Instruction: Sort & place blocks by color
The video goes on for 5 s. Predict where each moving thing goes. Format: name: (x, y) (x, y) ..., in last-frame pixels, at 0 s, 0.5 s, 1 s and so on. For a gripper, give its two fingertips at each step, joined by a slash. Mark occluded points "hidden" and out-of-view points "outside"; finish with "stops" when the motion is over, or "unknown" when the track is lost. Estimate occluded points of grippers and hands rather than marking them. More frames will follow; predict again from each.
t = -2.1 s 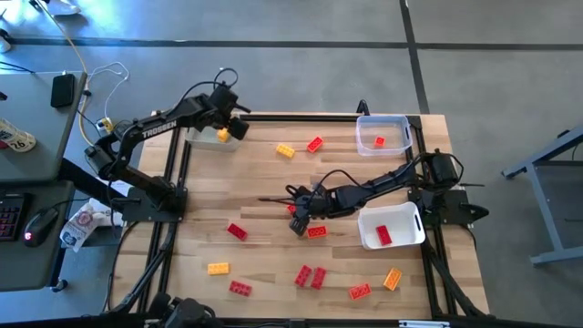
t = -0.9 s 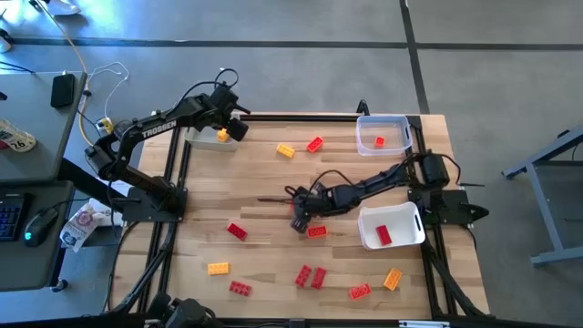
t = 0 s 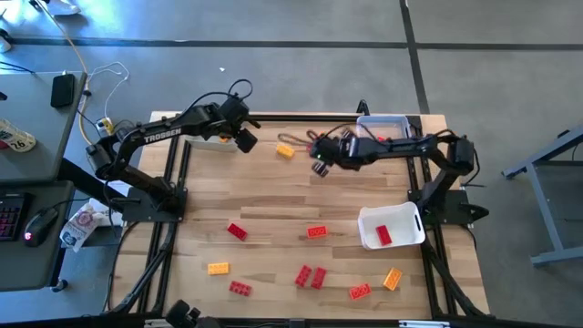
orange-red brick: (314, 149) hidden hidden hidden hidden hidden (364, 136) stops
dark red brick: (237, 231) (237, 231) (237, 231) (237, 231) (237, 231) (237, 231) (237, 231) (237, 231) hidden hidden (277, 206)
robot's left gripper: (237, 126)/(245, 134) (244, 127)/(252, 135) (256, 144)/(261, 154) (254, 165)/(255, 177) (245, 180)/(244, 192) (237, 194)/(234, 206) (237, 213)/(231, 225) (235, 223)/(229, 235) (236, 225)/(230, 235) (241, 224)/(239, 229) (266, 210)/(263, 216)
robot's right gripper: (325, 150)/(329, 145) (352, 123)/(356, 119) (370, 129)/(375, 126) (373, 139)/(378, 137) (371, 138)/(381, 134) (369, 125)/(379, 122) (364, 118)/(375, 115) (361, 121)/(372, 117) (357, 125)/(368, 120) (340, 149)/(348, 142) (333, 175)/(335, 164)

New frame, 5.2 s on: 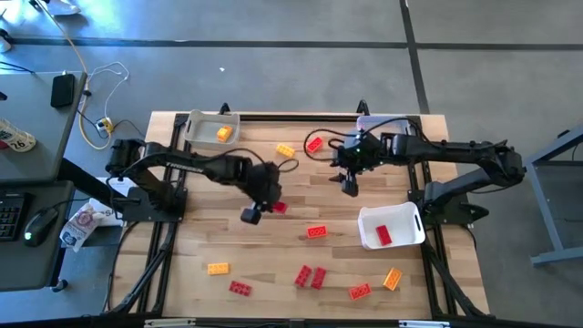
dark red brick: (277, 206) (287, 190) (293, 193) (296, 191) (297, 188) (304, 181) (326, 179) hidden hidden hidden hidden
robot's left gripper: (275, 204)/(273, 210) (286, 190)/(284, 196) (293, 194)/(290, 200) (297, 193)/(294, 198) (299, 193)/(295, 199) (301, 177)/(299, 187) (285, 173)/(285, 184) (283, 169)/(283, 180) (280, 171)/(280, 181) (276, 172)/(276, 183) (276, 172)/(276, 183)
robot's right gripper: (329, 180)/(330, 168) (313, 182)/(311, 168) (308, 194)/(302, 180) (303, 199)/(296, 185) (299, 196)/(296, 190) (299, 185)/(298, 180) (322, 179)/(323, 175) (361, 194)/(363, 190) (378, 204)/(380, 200) (386, 222)/(389, 218) (386, 225)/(390, 218)

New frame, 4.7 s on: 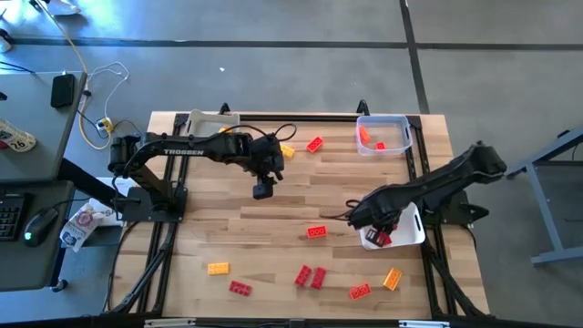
orange-red brick: (317, 231) (317, 231) (317, 231) (317, 231) (317, 231) (317, 231) hidden hidden hidden (310, 203) hidden
robot's left gripper: (276, 172)/(276, 183) (276, 172)/(276, 183) (276, 172)/(276, 183) (265, 176)/(267, 186) (248, 186)/(250, 196) (244, 209)/(244, 220) (235, 231)/(235, 242) (228, 241)/(227, 253) (224, 247)/(224, 260) stops
robot's right gripper: (387, 226)/(390, 222) (388, 225)/(392, 217) (387, 224)/(392, 215) (352, 219)/(353, 208) (325, 224)/(323, 212) (316, 230)/(314, 216) (315, 236)/(313, 223) (317, 239)/(315, 226) (317, 237)/(317, 231) (325, 211)/(326, 205) (349, 152)/(353, 147)

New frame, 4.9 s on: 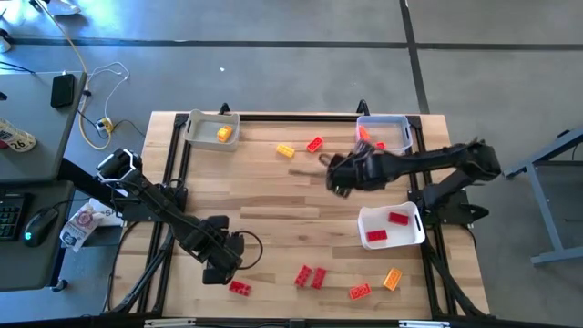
yellow brick: hidden hidden hidden hidden (219, 269) (219, 269) (219, 268) (219, 267) (220, 266) (223, 259) (230, 245)
robot's left gripper: (225, 247)/(224, 259) (225, 247)/(224, 259) (224, 249)/(223, 261) (218, 255)/(218, 267) (209, 263)/(209, 275) (209, 274)/(209, 287) (213, 265)/(214, 278) (215, 262)/(216, 274) (213, 259)/(214, 271) (216, 257)/(216, 263) (224, 247)/(225, 253)
robot's right gripper: (343, 165)/(346, 159) (367, 130)/(372, 126) (374, 135)/(379, 132) (372, 140)/(378, 137) (370, 140)/(379, 134) (375, 140)/(383, 133) (371, 134)/(381, 128) (367, 137)/(376, 130) (363, 142)/(372, 135) (345, 163)/(352, 154) (331, 185)/(334, 174)

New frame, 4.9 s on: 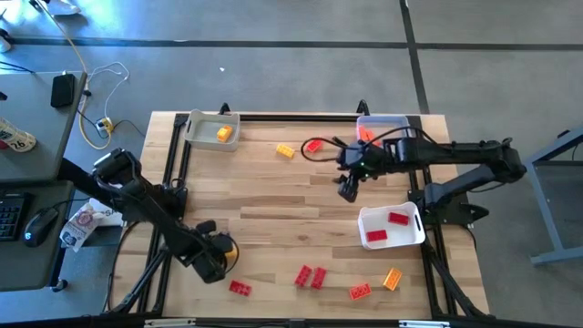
yellow brick: (229, 252) (234, 218) (226, 165) (224, 134) (225, 129) (226, 127) hidden hidden hidden hidden (221, 133)
dark red brick: (303, 275) (303, 275) (303, 275) (303, 275) (303, 275) (303, 275) (303, 275) (303, 275) (303, 275) (303, 275) (304, 258)
robot's left gripper: (222, 250)/(223, 257) (227, 217)/(229, 223) (224, 174)/(228, 179) (223, 146)/(228, 151) (219, 137)/(224, 140) (218, 132)/(226, 135) (220, 132)/(229, 135) (239, 134)/(246, 138) (246, 148)/(252, 154) (248, 155)/(254, 161) (252, 164)/(256, 171)
robot's right gripper: (333, 181)/(338, 170) (323, 203)/(323, 191) (316, 217)/(315, 205) (312, 234)/(308, 222) (309, 246)/(304, 235) (310, 256)/(302, 245) (310, 269)/(301, 259) (309, 275)/(301, 266) (310, 278)/(301, 269) (309, 277)/(304, 272) (310, 260)/(307, 254)

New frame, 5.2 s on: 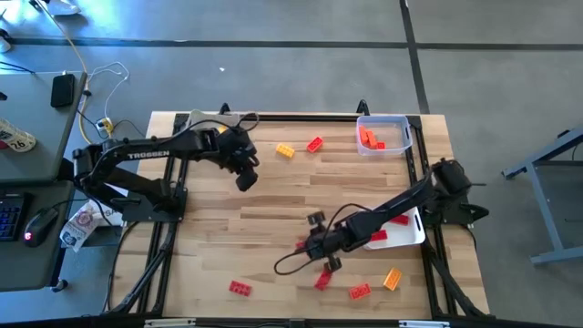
dark red brick: (305, 246) (329, 201) (349, 186) hidden hidden hidden hidden hidden (373, 223) stops
robot's left gripper: (253, 168)/(257, 176) (255, 176)/(258, 185) (259, 190)/(261, 199) (259, 197)/(260, 208) (259, 198)/(260, 209) (262, 193)/(264, 204) stops
robot's right gripper: (311, 248)/(309, 241) (329, 203)/(331, 197) (366, 195)/(371, 190) (378, 216)/(383, 212) (377, 226)/(382, 221) (376, 230)/(381, 226) (374, 233)/(382, 226) (378, 231)/(387, 223) (376, 237)/(384, 227) (360, 270)/(363, 256) (362, 289)/(361, 275)

